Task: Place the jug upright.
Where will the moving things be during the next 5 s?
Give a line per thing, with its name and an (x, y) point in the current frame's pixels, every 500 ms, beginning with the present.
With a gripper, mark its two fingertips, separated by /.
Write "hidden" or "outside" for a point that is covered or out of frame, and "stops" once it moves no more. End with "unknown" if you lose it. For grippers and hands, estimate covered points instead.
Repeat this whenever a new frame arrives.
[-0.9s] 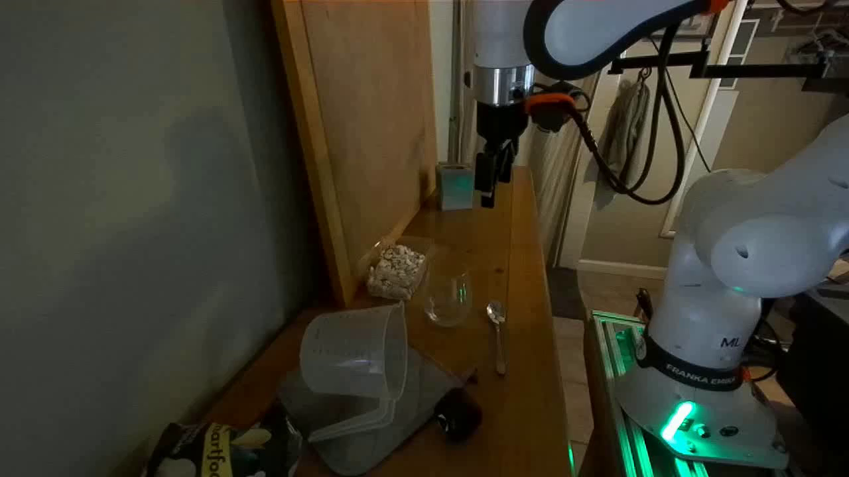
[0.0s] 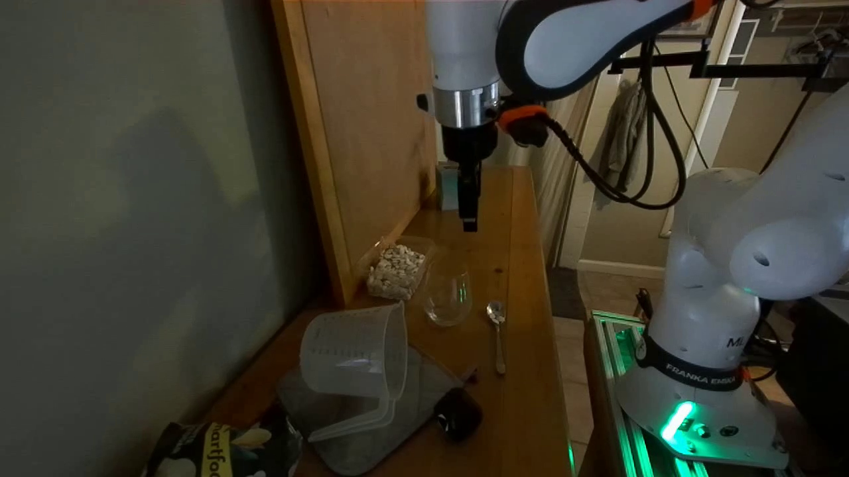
clear plastic measuring jug: (356, 360) (356, 360) (356, 360) (356, 360) (356, 360) (356, 360) (355, 360) (353, 360) (353, 360) (367, 358) (386, 349)
grey quilted pot holder: (367, 403) (367, 403) (367, 403) (367, 403) (367, 403) (367, 403) (367, 403) (367, 404) (370, 405) (390, 408) (395, 409)
dark round object: (458, 415) (458, 415) (458, 415) (458, 415) (458, 415) (458, 415) (458, 415) (458, 415) (459, 416) (473, 427) (478, 434)
gripper: (473, 197)/(470, 227) (417, 215)/(429, 249) (386, 247)/(410, 276) (395, 262)/(428, 284) (387, 275)/(432, 295) (374, 292)/(430, 309) (361, 300)/(418, 319) (372, 311)/(400, 321) (368, 301)/(375, 304) (360, 292)/(364, 294) (359, 289)/(361, 290)

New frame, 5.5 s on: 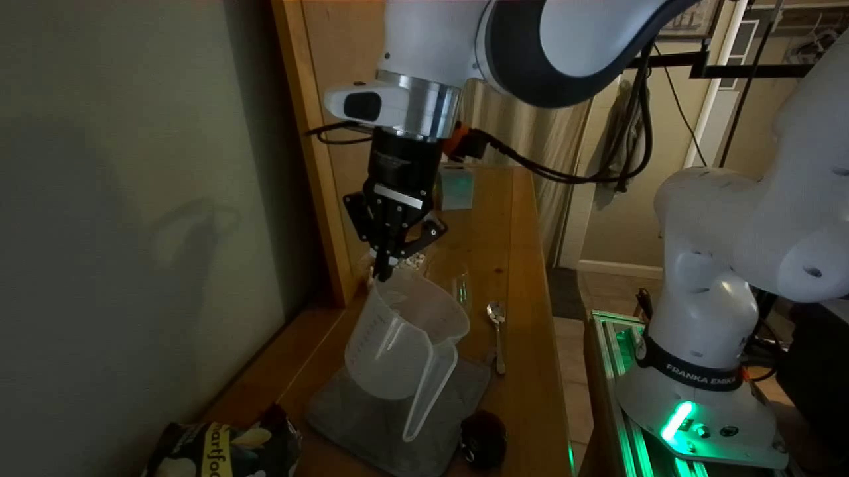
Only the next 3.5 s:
clear plastic measuring jug: (405, 341) (412, 323) (415, 327) (409, 356) (409, 358) (403, 357) (398, 356) (393, 355)
gripper: (380, 275)/(382, 276) (397, 245)/(399, 245) (389, 267)/(390, 268) (383, 295)/(385, 296) (390, 295)/(394, 298) (379, 280)/(397, 296) (369, 255)/(390, 287) (368, 218)/(379, 255)

